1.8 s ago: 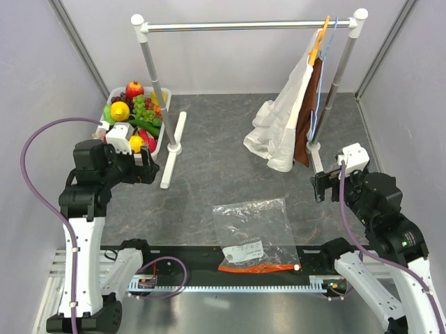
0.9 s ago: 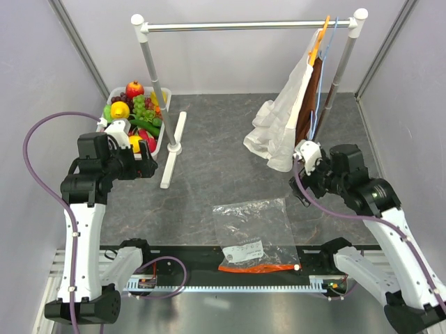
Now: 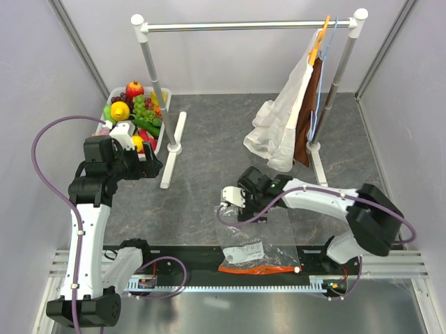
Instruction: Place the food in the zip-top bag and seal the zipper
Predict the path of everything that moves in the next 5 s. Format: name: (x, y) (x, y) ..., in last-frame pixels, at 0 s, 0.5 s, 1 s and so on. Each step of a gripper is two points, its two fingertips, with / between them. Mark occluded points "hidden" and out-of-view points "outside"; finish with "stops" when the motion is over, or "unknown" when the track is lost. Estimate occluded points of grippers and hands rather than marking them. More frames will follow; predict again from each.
clear zip-top bag with orange zipper: (255, 237) (254, 237) (254, 237) (254, 237) (250, 227) (243, 206) (239, 193) (240, 193) (240, 192) (227, 173) (224, 163)
robot's left gripper: (138, 165)/(161, 164) (137, 162)/(160, 161) (138, 162)/(161, 161) (139, 161)/(163, 161) (139, 161)/(163, 161) (138, 159)/(162, 159) (141, 162)/(164, 160) (142, 165)/(164, 162) (143, 165)/(165, 163) (151, 168)/(172, 166) (169, 173)/(184, 172)
robot's right gripper: (255, 219)/(254, 196) (244, 188)/(244, 188) (244, 187)/(246, 167) (249, 208)/(249, 192) (246, 203)/(246, 203) (236, 170)/(242, 152) (236, 207)/(237, 191) (240, 226)/(238, 206) (240, 217)/(241, 201) (231, 192)/(231, 192) (219, 166)/(219, 166)

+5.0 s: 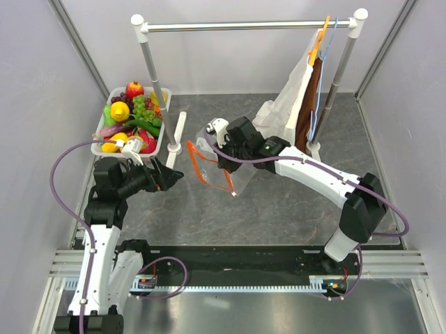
clear zip-top bag with orange zipper: (224, 162) (219, 172) (210, 176) (209, 174) (210, 174) (208, 172) (206, 169) (211, 170) (213, 174) (214, 178) (222, 177)
robot's left gripper: (168, 173)/(183, 173) (196, 175)/(199, 175) (198, 169)/(198, 169) (198, 169)/(198, 169) (198, 169)/(198, 169) (198, 168)/(198, 168) (198, 168)/(198, 168) (197, 169)/(197, 169) (200, 175)/(200, 175) (202, 177)/(202, 177) (199, 175)/(199, 175)
robot's right gripper: (219, 166)/(219, 166) (211, 171)/(211, 171) (210, 164)/(219, 155) (197, 173)/(205, 162) (194, 177)/(205, 162) (199, 173)/(209, 159) (198, 185)/(205, 166) (210, 165)/(212, 162) (211, 157)/(215, 152) (212, 160)/(214, 157) (233, 161)/(233, 161)

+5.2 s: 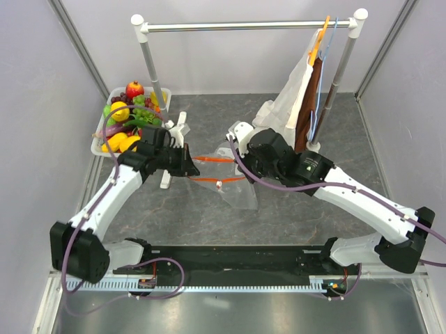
clear zip-top bag with orange zipper: (226, 177) (226, 185) (225, 177) (224, 173) (224, 171) (225, 172) (225, 172) (215, 175) (209, 177) stops
oblong yellow mango: (132, 143) (132, 143) (132, 143) (132, 143) (132, 143) hidden (137, 134) (184, 158) (194, 168) (206, 185) (208, 187)
robot's left gripper: (198, 173)/(198, 173) (187, 171)/(202, 177) (132, 132)/(152, 141) (130, 131)/(143, 149) (134, 131)/(143, 150) (137, 136)/(142, 148) (137, 126)/(144, 138) (184, 145)/(188, 161) (197, 159)/(201, 172) (190, 157)/(198, 179) (191, 176)/(190, 203)
robot's right gripper: (239, 167)/(239, 167) (228, 171)/(228, 171) (219, 163)/(219, 163) (218, 157)/(218, 157) (214, 159)/(214, 159) (215, 162)/(215, 162) (215, 162)/(215, 162) (207, 163)/(207, 163) (200, 165)/(200, 165) stops

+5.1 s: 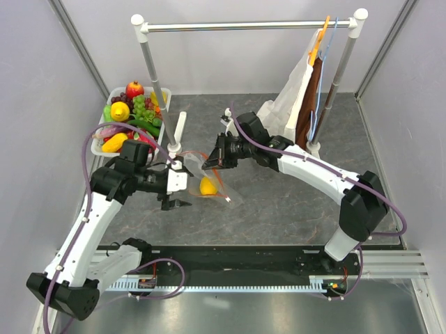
oblong yellow mango: (208, 187) (209, 201) (219, 205) stops
round yellow lemon: (120, 111) (120, 111) (120, 111) (120, 111) (120, 111) (120, 111) (120, 112) (116, 106) (133, 110) (188, 151) (200, 177)
robot's left gripper: (194, 177)/(192, 203) (193, 197)/(193, 197) (196, 187)/(196, 206) (133, 122)/(152, 129) (98, 105)/(121, 100) (108, 105)/(130, 101) (108, 111)/(128, 107) (110, 107)/(127, 104) (109, 97)/(129, 97) (193, 148)/(206, 155) (188, 160)/(208, 168)
robot's right gripper: (204, 167)/(204, 167) (213, 166)/(213, 166) (220, 159)/(220, 159) (222, 158)/(222, 158) (222, 157)/(222, 157) (221, 157)/(221, 157) (221, 158)/(221, 158) (221, 159)/(221, 159) (221, 161)/(221, 161) (216, 164)/(216, 164) (214, 165)/(214, 165)

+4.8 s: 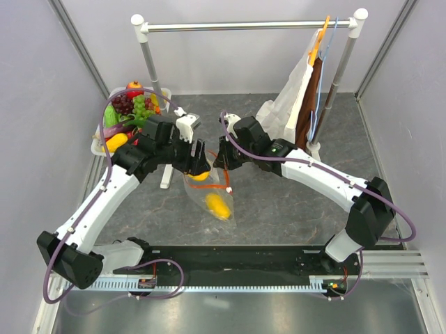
round yellow lemon: (199, 170) (201, 188) (201, 192) stops
bunch of green grapes: (143, 109) (143, 109) (143, 109) (143, 109) (143, 109) (141, 108) (135, 102) (133, 107) (163, 128) (199, 163) (205, 190)
robot's left gripper: (195, 161)/(210, 168) (147, 126)/(170, 129) (113, 104)/(130, 98) (132, 105)/(148, 101) (134, 109)/(149, 106) (137, 109)/(144, 108) (131, 96)/(131, 96) (118, 89)/(118, 89) (164, 128)/(164, 128) (206, 163)/(206, 163) (169, 148)/(190, 161)

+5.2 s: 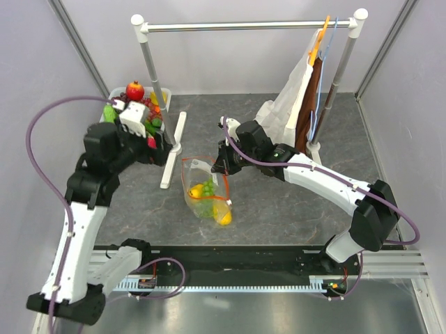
dark green cucumber: (143, 126) (143, 126) (143, 126) (143, 126) (143, 125) (131, 112) (132, 125) (184, 161) (201, 186) (207, 204) (203, 208)
robot's left gripper: (147, 137)/(171, 144) (111, 128)/(129, 128) (121, 126)/(133, 120) (128, 125)/(137, 120) (135, 126)/(139, 123) (123, 112)/(127, 110) (115, 121)/(120, 121) (179, 156)/(182, 159) (203, 175)/(206, 178) (188, 159)/(202, 164) (117, 120)/(135, 122)

